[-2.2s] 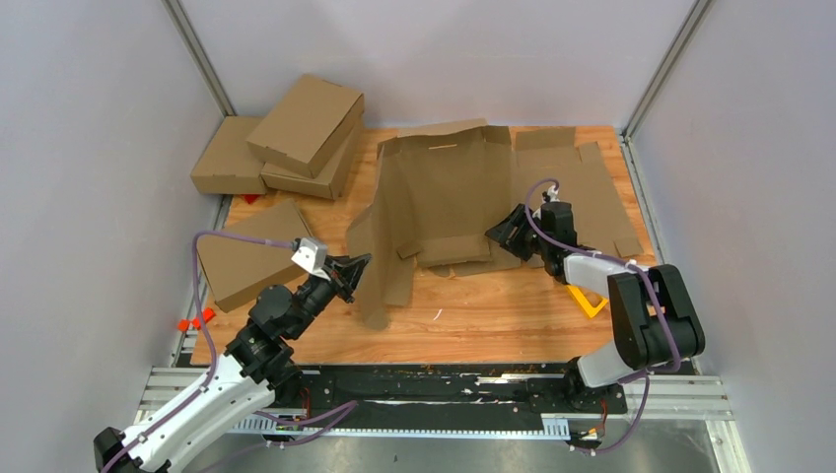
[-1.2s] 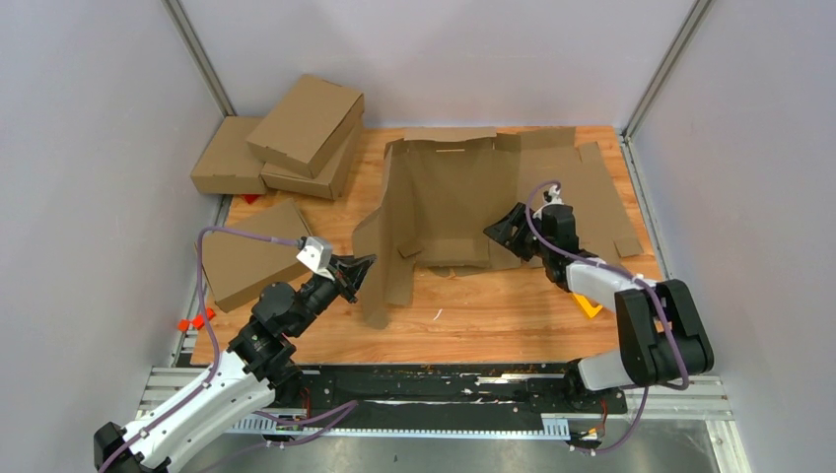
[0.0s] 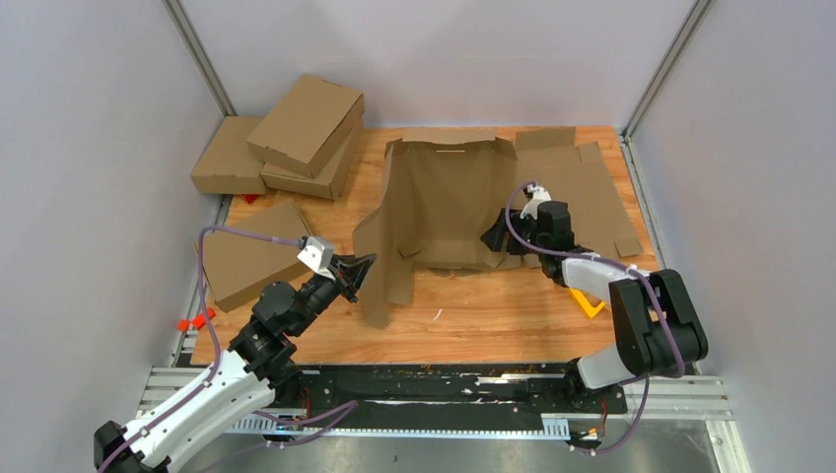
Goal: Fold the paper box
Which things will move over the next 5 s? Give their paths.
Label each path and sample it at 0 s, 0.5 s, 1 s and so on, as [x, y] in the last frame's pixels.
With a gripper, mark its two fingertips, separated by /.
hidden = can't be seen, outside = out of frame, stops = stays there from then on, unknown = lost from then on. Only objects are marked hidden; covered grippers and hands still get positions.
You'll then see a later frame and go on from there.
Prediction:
brown cardboard box blank: [436, 218] [440, 218] [458, 223] [465, 231] [460, 229] [452, 225] [456, 221] [450, 225] [443, 228] stops
robot's left gripper: [376, 254]/[376, 254] [388, 250]/[388, 250] [401, 238]/[401, 238] [410, 257]/[410, 257] [418, 265]/[418, 265] [392, 243]/[398, 246] [372, 243]/[395, 253] [383, 260]/[383, 260] [339, 248]/[370, 253] [306, 227]/[336, 224] [337, 226]/[337, 226]
robot's right gripper: [483, 235]/[503, 236] [492, 239]/[500, 240] [510, 259]/[517, 263] [511, 263]/[516, 268] [506, 260]/[511, 266] [510, 258]/[517, 262] [516, 267]/[522, 270] [505, 267]/[541, 278] [508, 277]/[542, 291] [499, 269]/[530, 279] [497, 263]/[527, 271]

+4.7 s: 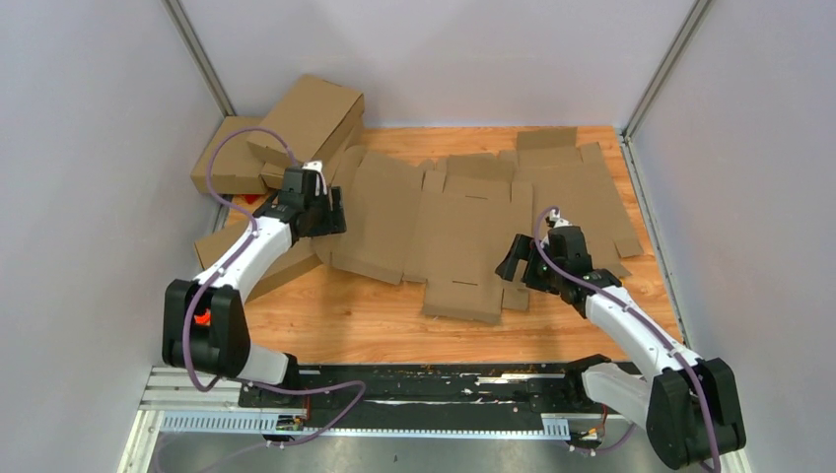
brown cardboard box blank: [432, 231] [443, 220] [456, 224] [465, 229] [462, 227] [449, 217] [441, 211] [438, 212] [425, 215] [411, 217] [416, 222]
robot's left gripper: [317, 229]/[343, 225] [346, 223]/[346, 223] [371, 216]/[371, 216] [359, 254]/[359, 254] [362, 255]/[362, 255] [361, 254]/[361, 254] [358, 250]/[358, 250] [355, 254]/[355, 254] [356, 255]/[356, 255] [346, 254]/[359, 260] [325, 239]/[344, 244]
robot's right gripper: [497, 269]/[529, 279] [502, 259]/[534, 268] [528, 263]/[561, 281] [526, 247]/[561, 262] [533, 243]/[553, 252] [525, 239]/[526, 239] [495, 234]/[504, 233] [508, 226]/[535, 232] [504, 220]/[505, 220] [479, 221]/[480, 220] [482, 225]/[483, 225]

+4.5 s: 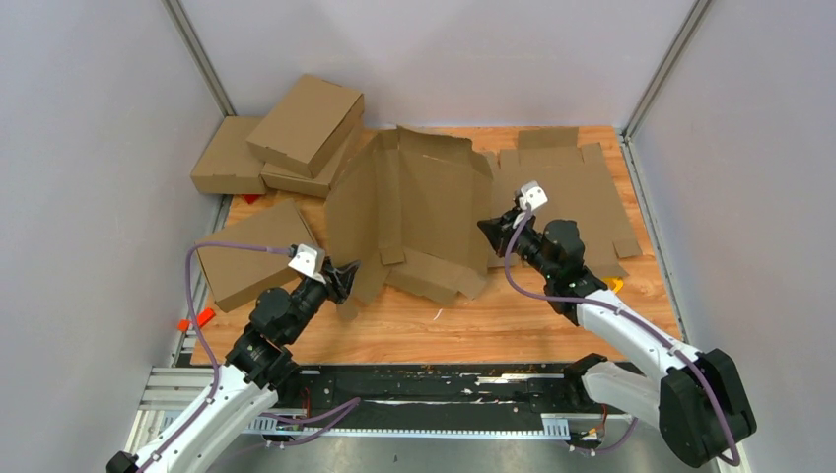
brown cardboard box blank: [410, 217] [416, 222] [422, 227] [426, 229] [427, 229] [431, 227] [434, 223] stops
robot's left gripper: [345, 254]/[359, 260] [325, 238]/[342, 242] [345, 240]/[345, 240] [352, 245]/[352, 245] [356, 244]/[356, 244] [357, 246]/[357, 246] [359, 250]/[359, 250] [361, 250]/[361, 250] [361, 250]/[361, 250] [360, 250]/[360, 250] [354, 246]/[354, 246]
robot's right gripper: [479, 221]/[480, 221] [482, 225]/[483, 224] [480, 236]/[508, 228] [483, 250]/[518, 248] [484, 257]/[519, 258] [496, 251]/[531, 257] [503, 247]/[537, 255] [508, 247]/[541, 258] [517, 254]/[547, 268] [497, 237]/[525, 250] [444, 232]/[478, 233]

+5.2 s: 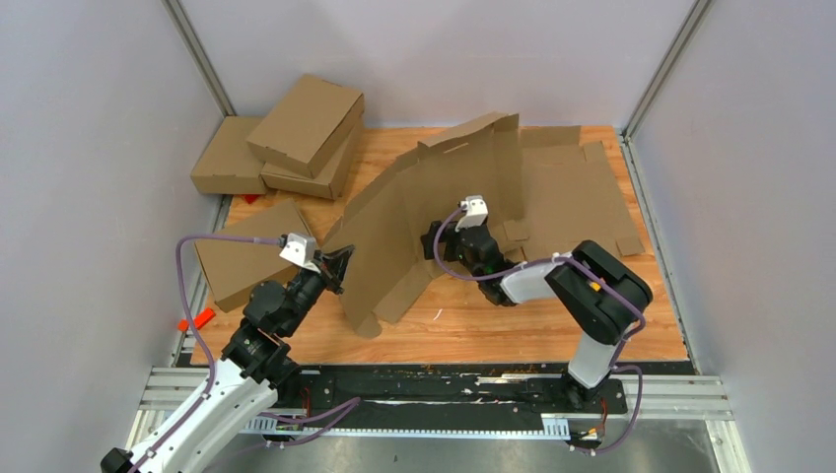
brown cardboard box blank: [430, 216] [430, 216] [430, 216] [430, 217] [430, 219] [430, 220] [430, 217] [433, 228] [437, 239] stops
robot's left gripper: [352, 245]/[352, 245] [349, 244]/[349, 244] [353, 246]/[353, 246] [358, 249]/[358, 249] [354, 254]/[354, 254] [357, 253]/[357, 253] [355, 249]/[355, 249] [348, 228]/[348, 228] [368, 242]/[368, 242] stops
robot's right gripper: [424, 235]/[456, 231] [437, 230]/[472, 228] [491, 228]/[528, 236] [531, 233]/[561, 249] [504, 204]/[530, 211] [509, 167]/[529, 164] [498, 168]/[502, 166] [486, 178]/[487, 177] [498, 238]/[511, 238] [484, 246]/[515, 245] [493, 259]/[520, 258]

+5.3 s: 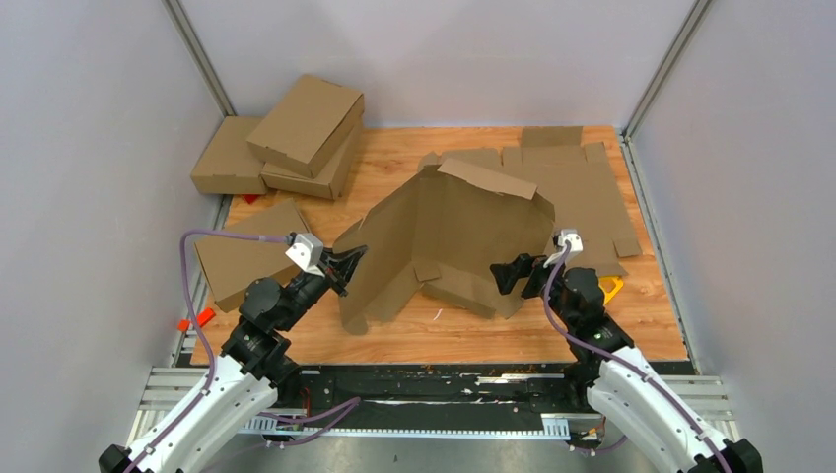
brown cardboard box blank: [441, 242] [432, 238] [422, 235] [417, 233] [432, 233] [432, 233] [434, 233] [436, 233] stops
robot's right gripper: [491, 266]/[522, 262] [485, 280]/[513, 277] [465, 295]/[498, 287] [458, 297]/[494, 286] [480, 285]/[515, 286] [480, 277]/[507, 287] [472, 277]/[493, 289] [486, 278]/[512, 299] [480, 267]/[501, 289] [474, 262]/[493, 281] [463, 249]/[479, 268]

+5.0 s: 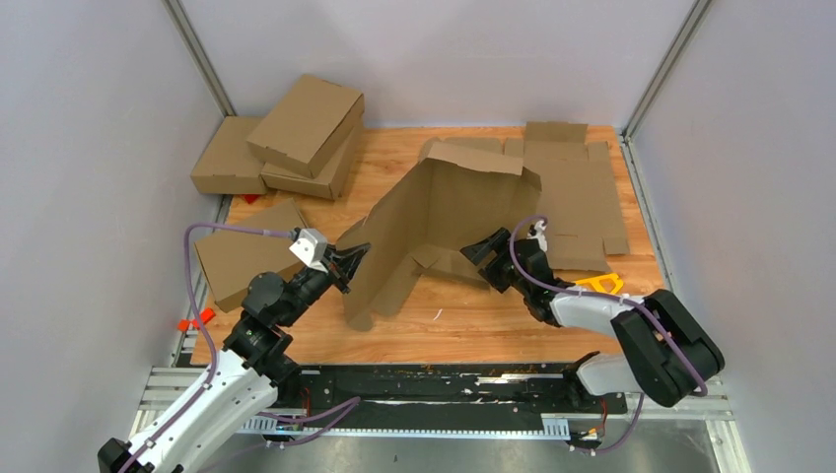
robot's right gripper: [463, 249]/[479, 268] [464, 277]/[471, 280] [459, 284]/[466, 286] [449, 280]/[457, 279] [468, 262]/[485, 260] [503, 245]/[507, 259] [476, 268]/[477, 270] [473, 281]/[474, 281] [470, 280]/[471, 280] [462, 277]/[463, 278] [450, 273]/[451, 274]

